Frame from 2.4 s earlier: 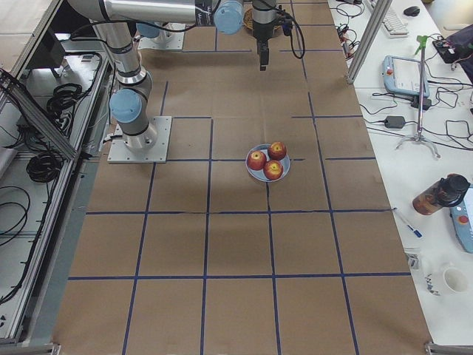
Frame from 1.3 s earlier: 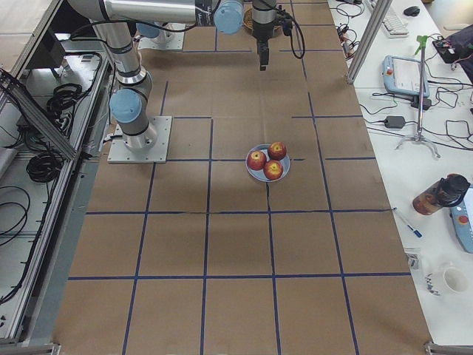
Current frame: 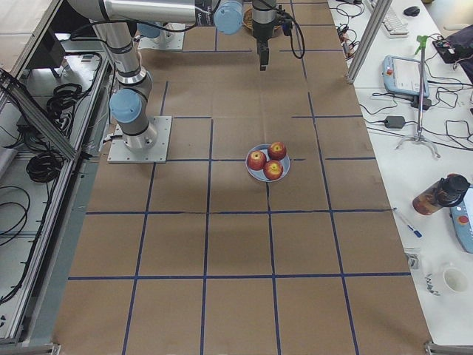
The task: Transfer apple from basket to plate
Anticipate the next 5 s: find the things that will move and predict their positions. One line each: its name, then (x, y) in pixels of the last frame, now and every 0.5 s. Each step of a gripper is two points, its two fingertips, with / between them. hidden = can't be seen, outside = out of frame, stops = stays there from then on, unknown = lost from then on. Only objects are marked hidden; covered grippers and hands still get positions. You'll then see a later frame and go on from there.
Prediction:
red-yellow apple: hidden hidden hidden hidden hidden hidden hidden (267, 46) (265, 58) (262, 70) (261, 75)
right gripper (far arm): outside outside outside (264, 22)/(264, 15) (264, 21)/(264, 15) (265, 22)/(265, 16) (267, 37)/(267, 30) (266, 50)/(267, 44) (263, 62)/(265, 55) (260, 74)/(263, 67) (261, 67)/(264, 61)

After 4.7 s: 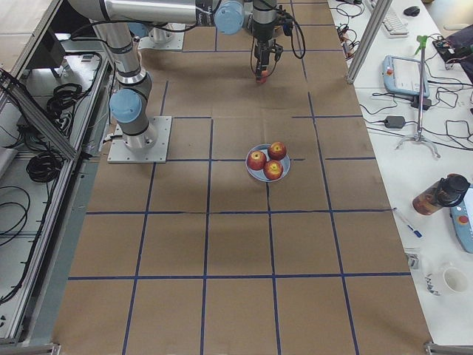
red-yellow apple: (261, 75) (261, 75) (261, 75) (261, 75) (261, 75) (261, 75) (261, 75) (261, 75) (265, 70) (273, 70) (283, 83)
left gripper (near arm): (264, 70)/(264, 65) (265, 70)/(266, 64) (267, 69)/(268, 63) (268, 69)/(269, 63) (269, 69)/(269, 63) (268, 71)/(268, 65) (265, 75)/(265, 68) (262, 79)/(262, 72) (264, 75)/(265, 68) (272, 75)/(273, 68) (283, 89)/(284, 81)
right gripper (far arm): (259, 79)/(262, 72) (263, 59)/(265, 52) (266, 38)/(267, 32) outside outside outside outside outside outside outside outside

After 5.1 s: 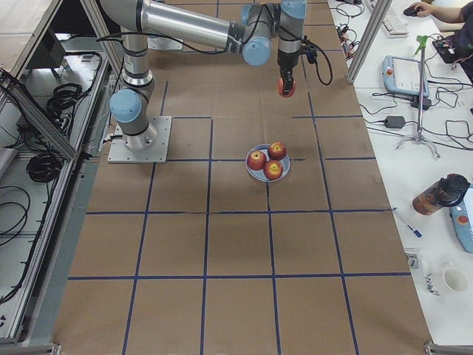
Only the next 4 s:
red-yellow apple: (286, 87) (280, 112) (273, 136) (270, 150) stops
left gripper (near arm): (286, 93)/(287, 85) (280, 118)/(280, 109) (275, 142)/(274, 133) (274, 154)/(273, 144) (280, 148)/(279, 139) (283, 137)/(283, 129) (270, 95)/(270, 89) (263, 79)/(264, 73) (259, 73)/(260, 67)

